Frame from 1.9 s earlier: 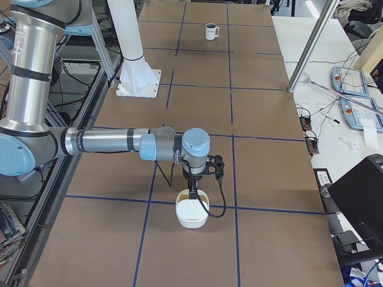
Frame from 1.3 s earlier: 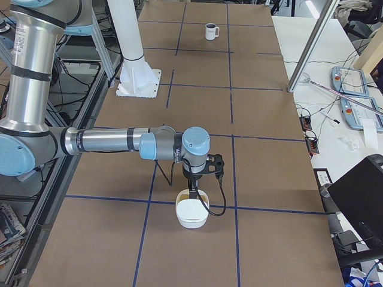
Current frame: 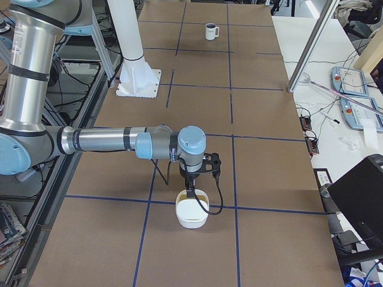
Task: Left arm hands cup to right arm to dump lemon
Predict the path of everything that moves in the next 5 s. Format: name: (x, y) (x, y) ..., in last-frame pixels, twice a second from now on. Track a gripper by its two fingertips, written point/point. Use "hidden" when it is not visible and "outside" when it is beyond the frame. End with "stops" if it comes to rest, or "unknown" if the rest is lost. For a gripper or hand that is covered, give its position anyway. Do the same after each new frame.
white mug: (211, 32) (211, 32) (211, 32) (210, 32) (211, 33) (215, 37) (218, 43) (218, 51) (222, 56) (225, 61) (225, 65)
robot's left gripper: outside/(210, 1) (211, 7)/(211, 10) (210, 17)/(210, 22) (208, 23)/(207, 27) (209, 27)/(209, 29) (215, 31)/(215, 31) (216, 40)/(217, 40) (215, 47)/(216, 47) (218, 53)/(218, 54) (221, 57)/(221, 57) (223, 59)/(223, 60)
robot's right gripper: (189, 173)/(190, 194) (189, 172)/(190, 192) (191, 170)/(194, 190) (191, 170)/(194, 190) (191, 169)/(194, 189) (193, 163)/(196, 183) (196, 145)/(203, 162) (206, 123)/(214, 138) (216, 100)/(226, 112) (215, 82)/(225, 90) (205, 67)/(213, 74)

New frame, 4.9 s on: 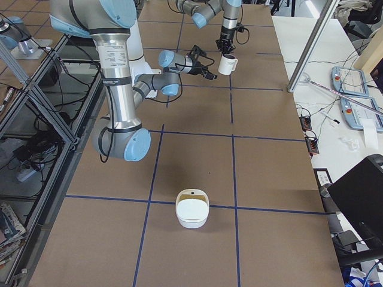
white mug: (227, 65) (221, 65) (214, 66) (211, 66) (211, 65) (210, 65) (209, 65) (208, 66) (208, 68) (208, 74) (208, 101)
robot's left gripper: (223, 59)/(224, 60) (219, 60)/(219, 61) (209, 61)/(209, 61) (206, 60)/(207, 60) (206, 60)/(206, 60) (205, 60)/(205, 61) (204, 60)/(205, 60) (203, 60)/(203, 60) (201, 59)/(203, 60) (200, 50)/(209, 54) (203, 49)/(213, 54)
robot's right gripper: (208, 70)/(216, 77) (203, 65)/(210, 72) (204, 64)/(211, 71) (203, 65)/(211, 71) (202, 64)/(209, 71) (203, 64)/(210, 71) (203, 65)/(211, 72) (203, 65)/(211, 72) (205, 66)/(211, 72) (205, 73)/(212, 79) (207, 105)/(212, 110)

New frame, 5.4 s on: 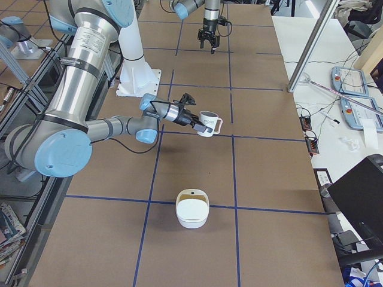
white mug: (208, 124) (204, 141) (200, 157) (195, 169) (190, 173) (188, 179) (186, 185) (189, 182) (192, 180) (197, 175) (211, 156)
robot's right gripper: (207, 125)/(212, 132) (206, 140)/(209, 151) (202, 158)/(202, 173) (196, 162)/(194, 179) (193, 161)/(190, 177) (193, 169)/(189, 181) (192, 178)/(187, 184) (198, 178)/(192, 177) (202, 178)/(195, 172) (202, 176)/(195, 169) (217, 153)/(209, 154)

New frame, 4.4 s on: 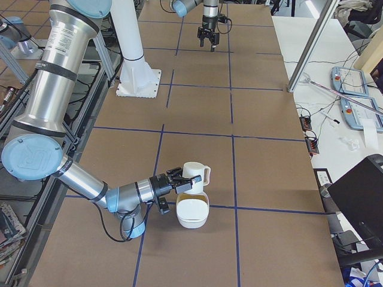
white mug: (194, 178) (209, 159) (223, 140) (235, 121) (235, 100) (236, 79) (230, 71) (223, 66) (221, 63) stops
robot's left gripper: (203, 48)/(213, 52) (203, 48)/(213, 52) (203, 48)/(213, 52) (205, 48)/(215, 52) (213, 45)/(222, 49) (220, 42)/(227, 46) (225, 41)/(231, 46) (227, 43)/(231, 48) (223, 43)/(228, 50) (221, 46)/(225, 51) (217, 50)/(221, 55)
robot's right gripper: (202, 177)/(195, 169) (215, 157)/(207, 157) (228, 136)/(219, 143) (242, 111)/(234, 124) (241, 94)/(239, 110) (236, 75)/(238, 89) (228, 67)/(231, 77) (220, 64)/(223, 72) stops

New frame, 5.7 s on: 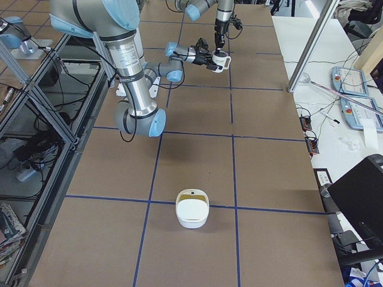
white mug: (220, 62) (219, 60) (218, 53) (219, 42) (220, 31) (217, 28) (214, 29) (211, 30) stops
robot's left gripper: (218, 54)/(218, 54) (218, 53)/(218, 53) (219, 47)/(219, 47) (227, 35)/(227, 35) (221, 23)/(221, 23) (215, 18)/(215, 19) (211, 22)/(211, 22) (210, 24)/(210, 24) (210, 22)/(211, 25) (216, 9)/(217, 13) outside/(216, 1)
robot's right gripper: (219, 62)/(222, 69) (215, 63)/(219, 71) (214, 71)/(218, 78) (215, 72)/(219, 79) (223, 84)/(227, 91) (235, 99)/(240, 110) (240, 115)/(246, 129) (230, 124)/(235, 139) (222, 122)/(226, 138) (204, 134)/(206, 150) (187, 151)/(187, 170)

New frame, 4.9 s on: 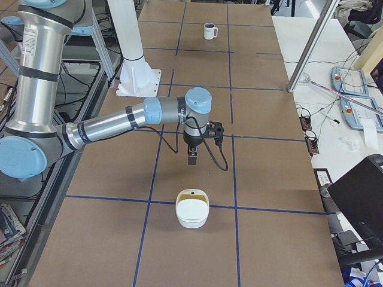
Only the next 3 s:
robot's left gripper: outside/(217, 3) outside outside outside outside stops
robot's right gripper: (191, 145)/(191, 164) (182, 161)/(182, 181) (177, 168)/(177, 188) (177, 168)/(177, 189) (178, 168)/(178, 188) (178, 169)/(178, 190) (180, 175)/(180, 195)

